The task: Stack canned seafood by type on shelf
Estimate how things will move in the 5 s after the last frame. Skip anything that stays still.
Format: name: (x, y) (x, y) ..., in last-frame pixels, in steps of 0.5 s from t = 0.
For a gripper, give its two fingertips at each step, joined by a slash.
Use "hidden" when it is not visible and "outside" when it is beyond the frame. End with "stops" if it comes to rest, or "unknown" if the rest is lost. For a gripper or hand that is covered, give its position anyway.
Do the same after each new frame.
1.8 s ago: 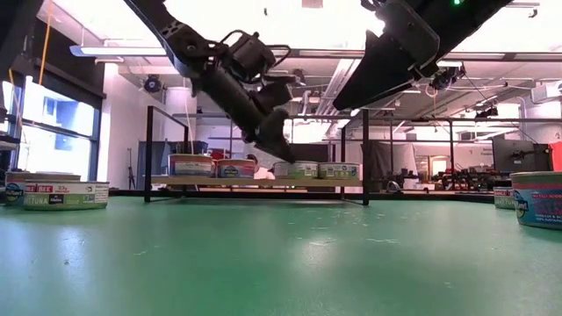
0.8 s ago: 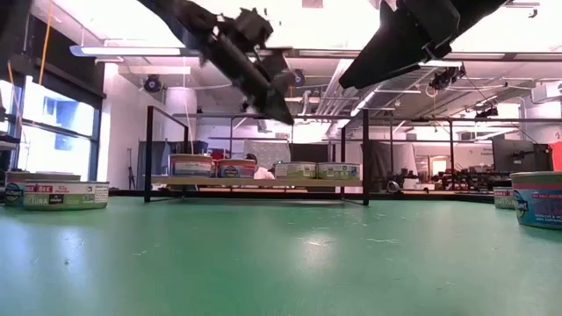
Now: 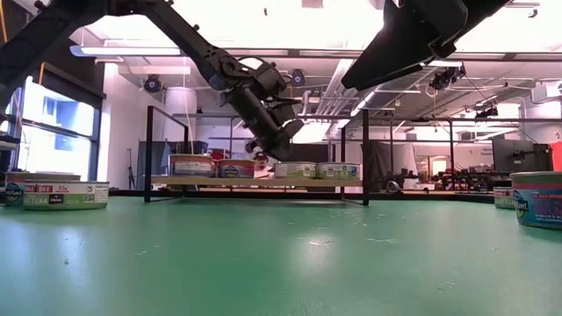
blue and pink salmon can: (559, 200) (559, 200) (559, 200) (559, 200) (559, 200) (559, 200) (559, 200) (559, 200) (559, 200) (518, 201) (299, 196)
robot's left gripper: (292, 169)/(292, 169) (299, 158)/(299, 158) (286, 124)/(286, 124) (263, 133)/(263, 133) (263, 140)/(263, 140) (278, 175)/(278, 175) (277, 173)/(277, 173) (270, 139)/(270, 139) (230, 90)/(230, 90) (193, 99)/(193, 99) (185, 95)/(185, 95)
robot's right gripper: (345, 84)/(355, 87) (344, 84)/(356, 86) (417, 56)/(426, 59) (402, 151)/(408, 148) (374, 160)/(374, 160) (353, 178)/(353, 178) (353, 172)/(353, 172) (406, 130)/(406, 130) (522, 111)/(522, 111) (560, 200)/(560, 200) (344, 97)/(344, 99)

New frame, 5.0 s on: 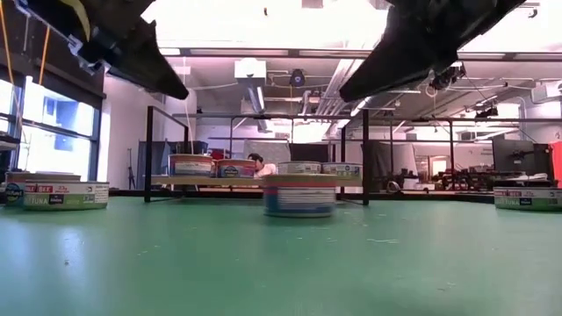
blue and pink salmon can: (299, 196) (288, 195) (281, 195) (275, 195) (270, 195) (245, 194) (239, 194) (243, 194) (241, 193) (238, 193) (236, 187)
robot's left gripper: (185, 95)/(185, 95) (179, 156)/(180, 156) (222, 175)/(223, 178) (241, 182)/(240, 184) (244, 206)/(243, 208) (200, 207)/(198, 208) (194, 186)/(192, 186) (199, 188)/(198, 189) (216, 190)/(217, 191) (195, 183)/(195, 183) (206, 186)/(206, 186)
robot's right gripper: (344, 97)/(344, 99) (353, 173)/(349, 172) (325, 204)/(320, 198) (282, 199)/(286, 194) (272, 206)/(276, 198) (269, 197)/(275, 193) (276, 196)/(281, 192) (260, 189)/(269, 184) (247, 199)/(256, 194) (256, 194)/(263, 188) (248, 188)/(256, 181)

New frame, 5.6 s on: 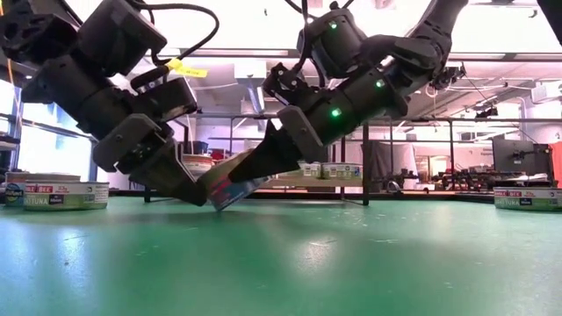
blue and pink salmon can: (234, 179) (235, 190) (231, 195) (229, 195) (231, 195) (230, 195) (228, 195) (227, 195) (230, 195) (244, 190) (251, 190)
robot's left gripper: (211, 195)/(211, 196) (192, 200)/(191, 201) (186, 201)/(184, 203) (186, 200)/(185, 202) (199, 189)/(198, 190) (195, 192)/(194, 193) (177, 201)/(176, 203) (179, 182)/(177, 182) (201, 186)/(201, 186) (206, 180)/(207, 179) (208, 177)/(209, 176)
robot's right gripper: (233, 194)/(241, 187) (255, 222)/(260, 214) (268, 214)/(271, 208) (265, 193)/(261, 187) (244, 194)/(245, 188) (244, 205)/(246, 198) (247, 204)/(248, 198) (246, 204)/(247, 198) (234, 200)/(240, 195) (246, 197)/(251, 197) (258, 181)/(267, 190)

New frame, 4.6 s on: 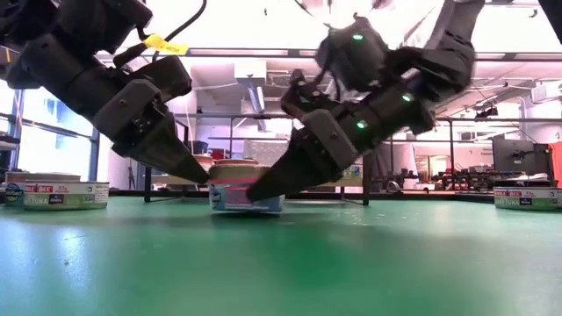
blue and pink salmon can: (247, 190) (252, 190) (248, 195) (243, 195) (239, 195) (212, 194) (206, 195) (202, 195) (202, 195) (204, 193) (207, 191)
robot's left gripper: (206, 180)/(206, 180) (210, 175)/(211, 173) (220, 170)/(220, 168) (233, 181)/(233, 181) (232, 177)/(233, 177) (199, 168)/(199, 166) (188, 151)/(189, 149) (163, 137)/(162, 133) (157, 192)/(157, 189) (177, 202)/(178, 202) (171, 185)/(171, 183)
robot's right gripper: (250, 194)/(256, 196) (256, 180)/(266, 188) (263, 189)/(261, 185) (257, 199)/(252, 194) (258, 200)/(253, 196) (250, 211)/(252, 208) (252, 159)/(255, 160) (257, 154)/(255, 155) (215, 192)/(221, 190) (204, 201)/(212, 198) (215, 195)/(222, 195)

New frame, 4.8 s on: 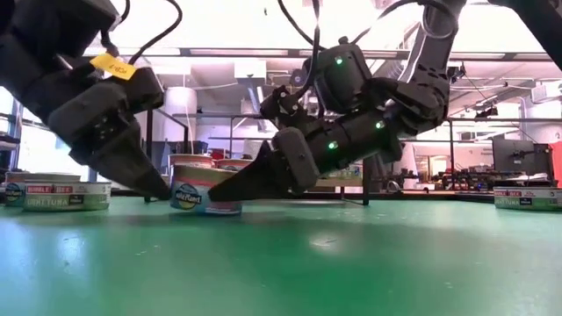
blue and pink salmon can: (207, 190) (206, 192) (216, 183) (226, 163) (232, 148) (232, 162) (230, 167) stops
green Bumble Bee tuna can: (67, 196) (67, 196) (67, 196) (67, 196) (67, 196) (67, 196) (67, 196) (67, 196) (67, 196) (91, 196) (122, 197)
robot's left gripper: (171, 196)/(171, 195) (169, 186)/(169, 184) (187, 171)/(188, 169) (202, 150)/(205, 152) (205, 138)/(208, 140) (204, 146)/(207, 147) (212, 112)/(215, 112) (185, 69)/(187, 68) (95, 99)/(95, 96) (87, 178)/(90, 177) (189, 170)/(192, 165)
robot's right gripper: (214, 199)/(220, 197) (215, 195)/(222, 195) (222, 186)/(233, 183) (230, 169)/(240, 160) (234, 144)/(246, 140) (242, 156)/(255, 153) (243, 155)/(259, 151) (250, 122)/(260, 120) (276, 133)/(283, 132) (316, 126)/(315, 126) (391, 66)/(384, 79)

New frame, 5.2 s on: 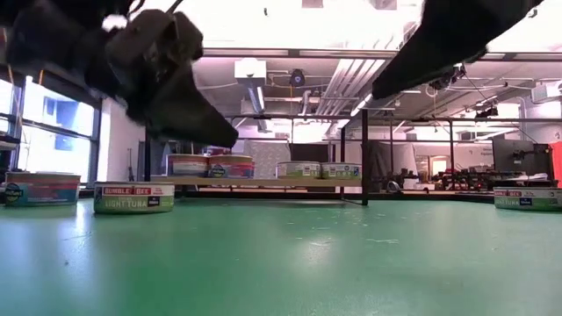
green Bumble Bee tuna can: (134, 197) (134, 197) (182, 200) (242, 203) (242, 203) (254, 204) (286, 204) (299, 205) (317, 205) (328, 205) (330, 206)
robot's left gripper: (231, 144)/(233, 139) (145, 159)/(145, 161) (148, 183)/(157, 186) (246, 109)/(248, 98) (168, 145)/(165, 137) (201, 217)/(181, 218) (242, 206)/(239, 220) (263, 207)/(261, 221) (279, 220)/(282, 227) (284, 229)/(290, 242) (293, 226)/(303, 243)
robot's right gripper: (375, 89)/(373, 97) (352, 140)/(355, 134) (340, 132)/(347, 130) (336, 130)/(338, 125) (275, 174)/(272, 169) (271, 119)/(266, 129) (283, 125)/(285, 142) (330, 188)/(347, 195) (333, 188)/(352, 198) (344, 174)/(365, 188) (345, 195)/(374, 209)

